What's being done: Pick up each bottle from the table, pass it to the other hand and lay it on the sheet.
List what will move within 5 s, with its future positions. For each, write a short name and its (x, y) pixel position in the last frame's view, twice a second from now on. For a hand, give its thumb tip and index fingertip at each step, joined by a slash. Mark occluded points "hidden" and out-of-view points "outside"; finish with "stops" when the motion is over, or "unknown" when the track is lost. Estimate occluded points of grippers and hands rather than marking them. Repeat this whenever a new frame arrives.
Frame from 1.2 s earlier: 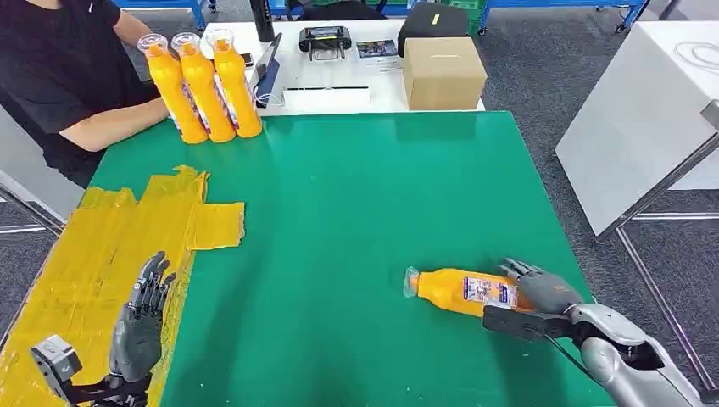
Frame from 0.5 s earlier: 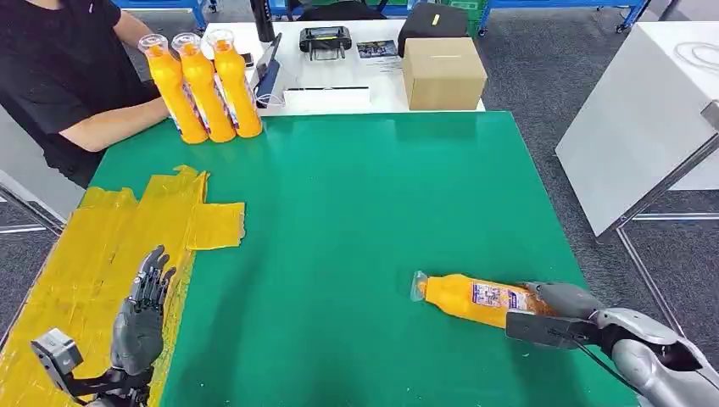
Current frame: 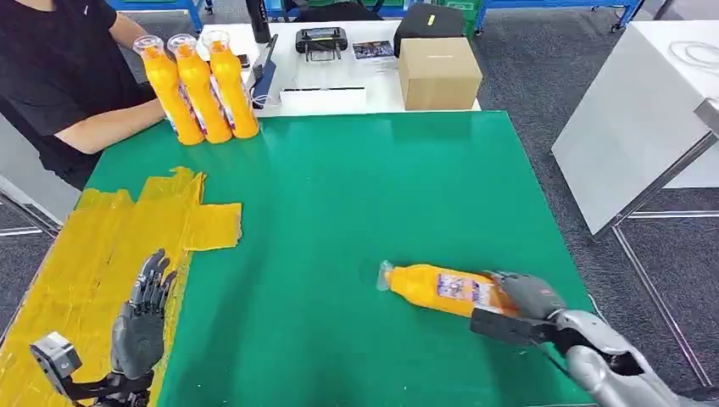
orange juice bottle: (452, 291) (397, 257) (359, 219) (180, 256) (176, 261) (166, 280) (160, 291) (150, 304) (139, 320) (129, 332) (126, 334)
left robot hand: (158, 311)/(175, 272) (152, 328)/(170, 281) (169, 334)/(185, 286) (216, 336)/(219, 292) (223, 332)/(213, 287) (222, 334)/(204, 287) (219, 339)/(200, 291) (213, 343)/(198, 290) (207, 347)/(195, 287) (202, 348)/(195, 287) (203, 342)/(201, 297)
right robot hand: (490, 319)/(483, 272) (434, 306)/(434, 248) (375, 280)/(398, 223) (235, 320)/(242, 247) (221, 324)/(230, 258) (214, 333)/(221, 269) (211, 336)/(214, 275) (206, 343)/(207, 283) (202, 353)/(200, 293) (198, 360)/(191, 301) (200, 363)/(179, 302)

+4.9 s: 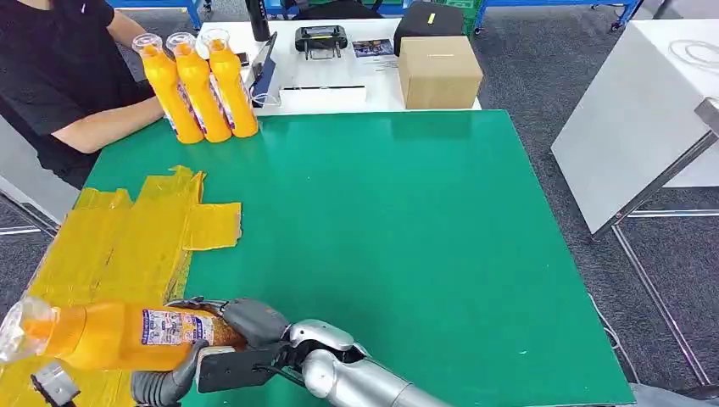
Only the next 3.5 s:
orange juice bottle: (126, 335) (128, 328) (119, 319) (109, 326) (99, 333) (121, 330) (144, 327) (166, 324)
left robot hand: (203, 343)/(202, 298) (201, 337)/(195, 295) (193, 325)/(178, 282) (157, 340)/(131, 295) (121, 355)/(85, 308) (141, 354)/(108, 303) (160, 353)/(131, 298) (180, 352)/(154, 292)
right robot hand: (199, 362)/(180, 302) (202, 367)/(174, 300) (210, 365)/(202, 295) (247, 368)/(235, 300) (283, 371)/(267, 305) (312, 361)/(292, 284) (340, 352)/(317, 264) (368, 342)/(342, 244)

